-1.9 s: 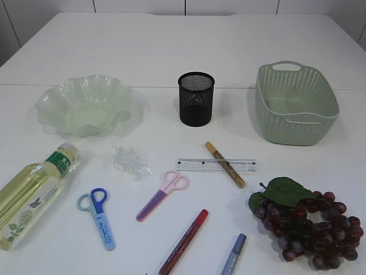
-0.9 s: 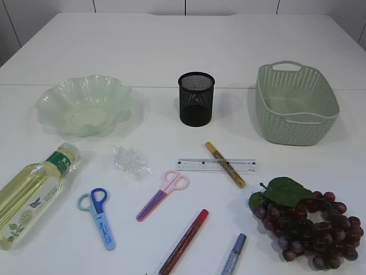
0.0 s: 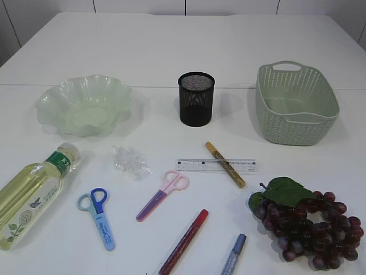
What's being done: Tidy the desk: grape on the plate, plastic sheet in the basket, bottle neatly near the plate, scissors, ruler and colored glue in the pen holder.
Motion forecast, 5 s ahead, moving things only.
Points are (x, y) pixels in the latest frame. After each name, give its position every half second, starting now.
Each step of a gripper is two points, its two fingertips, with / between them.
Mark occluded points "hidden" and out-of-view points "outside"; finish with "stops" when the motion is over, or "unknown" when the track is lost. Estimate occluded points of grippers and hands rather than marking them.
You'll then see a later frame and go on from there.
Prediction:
bunch of purple grapes: (308, 225) (308, 225) (308, 225) (308, 225) (308, 225) (308, 225) (309, 224) (309, 222) (289, 202) (276, 164) (266, 121)
robot's right gripper: outside outside outside (321, 200)/(349, 183) (298, 229)/(324, 211) (285, 236)/(311, 220) (281, 243)/(305, 227) (289, 236)/(297, 231) (269, 216)/(276, 214) (263, 180)/(270, 178) (256, 120)/(264, 120)

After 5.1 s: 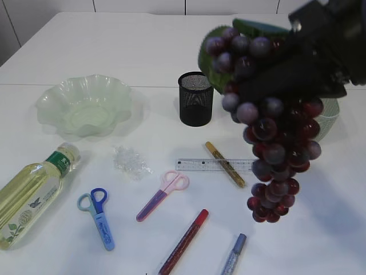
bunch of purple grapes: (264, 115) (225, 77) (225, 74) (222, 65) (222, 53) (220, 51) (221, 54) (222, 57) (219, 56) (219, 54) (221, 59)
robot's left gripper: outside outside (32, 107)/(45, 115) (114, 93)/(124, 102) (164, 89)/(176, 105) (174, 96)/(185, 116) (196, 84)/(210, 103) (226, 88)/(245, 108) (233, 84)/(252, 102) (239, 89)/(245, 95) (240, 91)/(244, 95)
robot's right gripper: (241, 94)/(249, 97) (197, 8)/(204, 21) (196, 4)/(203, 16) outside outside outside outside outside outside outside outside

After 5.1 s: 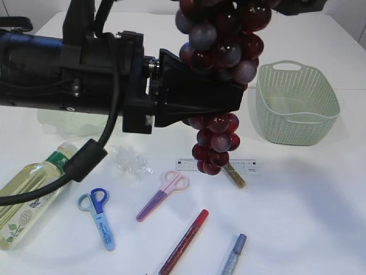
bunch of purple grapes: (222, 60) (222, 67) (221, 82) (160, 65) (97, 47) (83, 41) (86, 51) (85, 73) (95, 95) stops
robot's left gripper: (240, 92)/(243, 96) (239, 83)/(242, 88) (238, 77)/(241, 81) (163, 19)/(165, 21) (106, 17)/(110, 18) (96, 10)/(101, 10) (91, 36)/(95, 36) (87, 60)/(104, 60) (83, 54)/(105, 51) (100, 71)/(118, 68) (69, 100)/(89, 102)
robot's right gripper: outside outside outside outside (301, 92)/(339, 86) (329, 106)/outside (334, 110)/outside (334, 111)/outside stops

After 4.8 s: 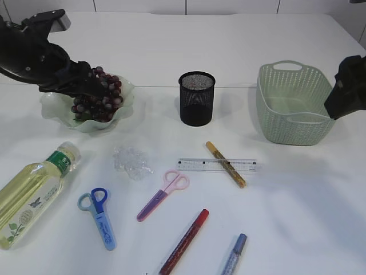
robot's left gripper: (88, 93)/(107, 93) (50, 104)/(71, 106) (26, 103)/(50, 105) outside/(22, 111) (65, 100)/(91, 96) (115, 133)/(138, 129) (118, 149)/(140, 147) (121, 151)/(141, 150) (122, 159)/(142, 158) (127, 157)/(135, 157) (129, 159)/(129, 159)
robot's right gripper: (333, 111)/outside (341, 122)/outside (352, 140)/outside (328, 140)/outside stops

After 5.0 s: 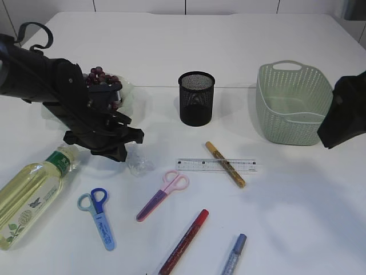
crumpled clear plastic sheet: (137, 160) (136, 149) (135, 112) (138, 65) (161, 56) (175, 54) (183, 51) (185, 45) (181, 40) (182, 38) (218, 42)
robot's left gripper: (129, 158)/(129, 158) (127, 148)/(127, 148) (125, 115)/(125, 115) (123, 62)/(123, 62) (144, 62)/(144, 62) (166, 54)/(166, 54) (168, 52)/(168, 52) (168, 52)/(168, 52) (167, 50)/(168, 50) (144, 53)/(178, 36) (104, 44)/(134, 27)
robot's right gripper: (327, 141)/(365, 133) (327, 141)/(365, 133) (323, 138)/(361, 129) (261, 111)/(293, 111) (223, 59)/(253, 71) (205, 16)/(233, 41) (179, 22)/(205, 52) (177, 39)/(191, 56) (184, 48)/(185, 49) (186, 46)/(186, 46) (197, 30)/(197, 30)

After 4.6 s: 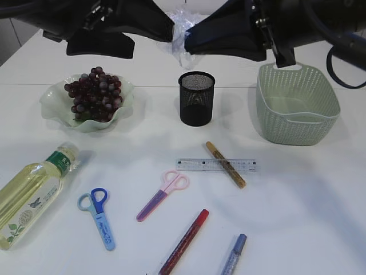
crumpled clear plastic sheet: (183, 37) (227, 43) (270, 49) (292, 74) (293, 112) (299, 117) stops
robot's left gripper: (141, 52)/(175, 34) (92, 56)/(121, 45) (39, 76)/(68, 75) (36, 80)/(65, 79) (36, 80)/(64, 79) (34, 87)/(59, 87) (32, 88)/(57, 88) outside/(13, 103) outside/(23, 146) (2, 155)/(33, 170) (6, 162)/(37, 174)
robot's right gripper: (187, 44)/(187, 44) (202, 27)/(203, 28) (265, 50)/(266, 50) (295, 79)/(296, 80) (298, 73)/(313, 82) (285, 68)/(305, 82) (334, 98)/(363, 104) outside outside outside outside

